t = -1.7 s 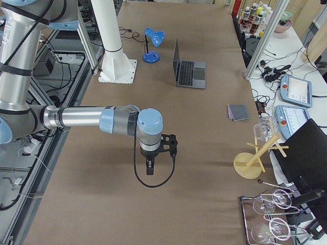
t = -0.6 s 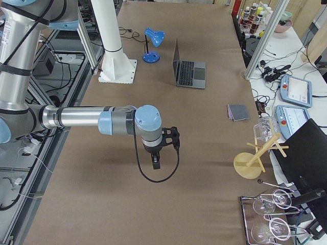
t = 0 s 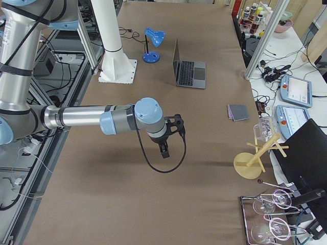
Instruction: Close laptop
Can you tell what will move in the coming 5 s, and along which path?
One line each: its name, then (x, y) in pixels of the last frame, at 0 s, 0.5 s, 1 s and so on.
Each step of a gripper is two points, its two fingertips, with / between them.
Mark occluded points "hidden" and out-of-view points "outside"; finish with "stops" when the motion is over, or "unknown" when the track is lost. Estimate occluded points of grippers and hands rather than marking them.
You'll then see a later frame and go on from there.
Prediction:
left gripper: (166, 158)/(166, 156) (169, 145)/(168, 144) (169, 132)/(169, 131) (165, 117)/(165, 116) (161, 102)/(161, 101) (157, 87)/(158, 86) (155, 73)/(156, 72) (155, 64)/(157, 63) (160, 66)/(162, 65) (166, 67)/(167, 66) (173, 67)/(174, 66)
right gripper: outside outside outside outside outside (170, 36)/(173, 36) (168, 42)/(170, 42) (167, 46)/(168, 46) (168, 44)/(170, 44) (172, 43)/(173, 43) (177, 42)/(178, 42)

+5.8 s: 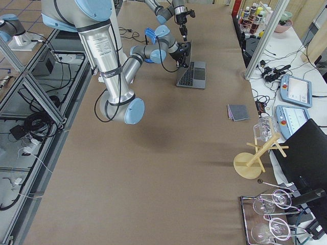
left gripper: (184, 67)/(185, 66) (188, 70)/(189, 69) (192, 73)/(193, 72) (195, 76)/(196, 75) (195, 79)/(196, 78) (196, 81)/(197, 81) (197, 82)/(198, 82) (198, 92)/(199, 91) (197, 108)/(198, 107) (197, 124)/(197, 123) (175, 158)/(176, 157)
right gripper: (185, 41)/(186, 41) (190, 44)/(191, 44) (194, 48)/(196, 47) (198, 51)/(200, 50) (199, 53)/(201, 53) (201, 56)/(202, 56) (200, 51)/(202, 50) (199, 39)/(200, 38) (198, 25)/(199, 25) (196, 11)/(197, 11) outside

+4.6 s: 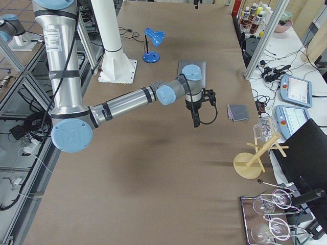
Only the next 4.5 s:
left gripper: (197, 127)/(197, 126) (171, 165)/(171, 164) (153, 191)/(153, 189) stops

